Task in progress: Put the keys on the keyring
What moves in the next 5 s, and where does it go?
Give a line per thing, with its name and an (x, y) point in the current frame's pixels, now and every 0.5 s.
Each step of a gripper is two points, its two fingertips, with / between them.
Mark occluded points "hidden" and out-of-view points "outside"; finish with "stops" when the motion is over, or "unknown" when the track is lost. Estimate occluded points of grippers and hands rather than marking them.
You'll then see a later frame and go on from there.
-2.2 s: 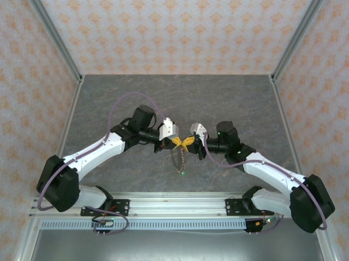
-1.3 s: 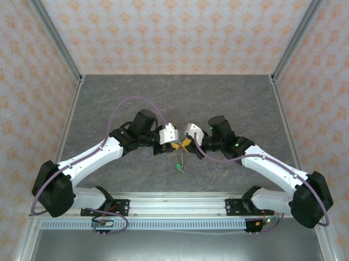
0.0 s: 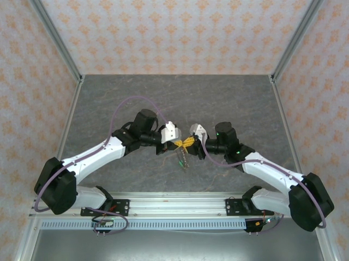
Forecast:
key with green tag: (181, 164) (182, 167) (182, 165) (182, 164) (181, 166) (179, 167) (180, 168) (182, 170) (184, 171) (182, 171) (180, 171)

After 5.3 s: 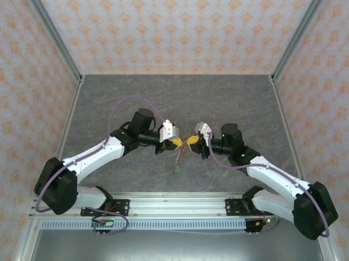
key with green tag: (178, 171) (179, 170) (180, 169) (181, 168) (181, 166) (179, 166) (180, 165) (180, 166) (181, 175) (188, 172) (168, 162)

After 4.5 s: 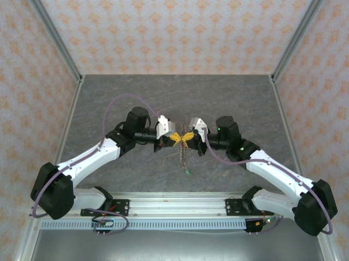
metal keyring plate with small rings: (183, 146) (179, 145) (178, 147) (178, 150) (178, 153) (175, 154) stops
key with green tag: (188, 172) (168, 162) (177, 164) (179, 169) (172, 168) (164, 157) (157, 148) hidden hidden (158, 146) (158, 147)
key with red tag: (183, 145) (182, 144) (183, 146) (183, 149) (185, 154) (187, 159) (188, 163) stops
robot's left gripper: (181, 140)/(181, 140) (179, 140)/(179, 142) (179, 141)/(179, 143) (178, 139)/(178, 142) (169, 136)/(170, 139) (150, 124)/(155, 128) (137, 122)/(150, 124) (152, 146)/(159, 145) (160, 150)/(164, 150) (160, 153)/(162, 152) (161, 152)/(162, 152)
robot's right gripper: (183, 139)/(183, 139) (184, 138)/(184, 138) (184, 141)/(184, 141) (184, 141)/(184, 141) (182, 143)/(182, 143) (176, 137)/(176, 137) (189, 154)/(190, 154) (196, 149)/(200, 150) (190, 144)/(195, 145) (187, 144)/(191, 146) (187, 144)/(190, 145)

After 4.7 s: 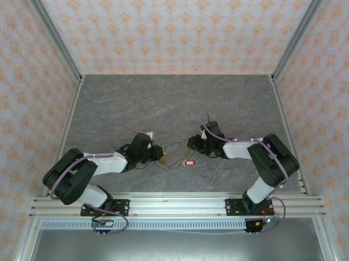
metal keyring plate with small rings: (174, 153) (174, 153) (173, 152) (172, 150) (174, 146) (174, 144) (173, 140) (172, 135) (172, 133) stops
key with red tag: (189, 163) (189, 163) (188, 162) (184, 161) (182, 157) (183, 156) hidden hidden hidden hidden (181, 146)
robot's left gripper: (161, 152)/(162, 152) (160, 152)/(162, 152) (160, 152)/(161, 152) (160, 152)/(161, 152) (149, 147)/(160, 145) (160, 141)/(167, 140) (166, 139)/(166, 139) (165, 133)/(166, 133) (163, 130)/(163, 130) (163, 124)/(163, 124) (166, 126)/(166, 126)
robot's right gripper: (187, 144)/(191, 146) (185, 143)/(188, 145) (185, 144)/(187, 146) (185, 142)/(186, 142) (188, 138)/(188, 138) (187, 133)/(187, 133) (189, 133)/(189, 133) (193, 122)/(196, 122) (195, 145)/(198, 141) (186, 152)/(187, 148) (182, 151)/(184, 147)

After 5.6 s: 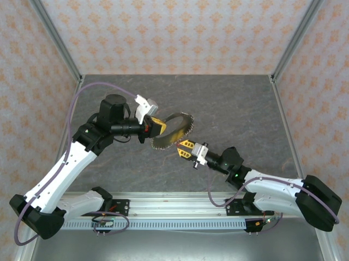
robot's right gripper: (178, 148)/(180, 143) (179, 148)/(181, 143) (180, 148)/(182, 144) (179, 145)/(181, 141) (180, 144)/(182, 140) (179, 144)/(181, 141) (180, 141)/(182, 138) (179, 139)/(181, 136) stops

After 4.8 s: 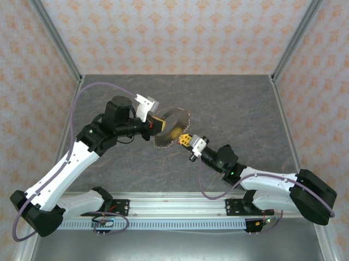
metal keyring plate with small rings: (172, 128) (169, 138) (174, 155) (181, 163) stops
key with red tag: (179, 141) (180, 146) (181, 157) (182, 160) stops
robot's left gripper: (164, 123)/(164, 123) (157, 135)/(160, 135) (154, 150)/(159, 150) (151, 146)/(158, 148) (162, 150)/(166, 157) (172, 154)/(174, 159) (178, 156)/(179, 161) (180, 157)/(180, 161) stops
robot's right gripper: (181, 136)/(181, 136) (181, 144)/(181, 144) (182, 157)/(182, 157) stops

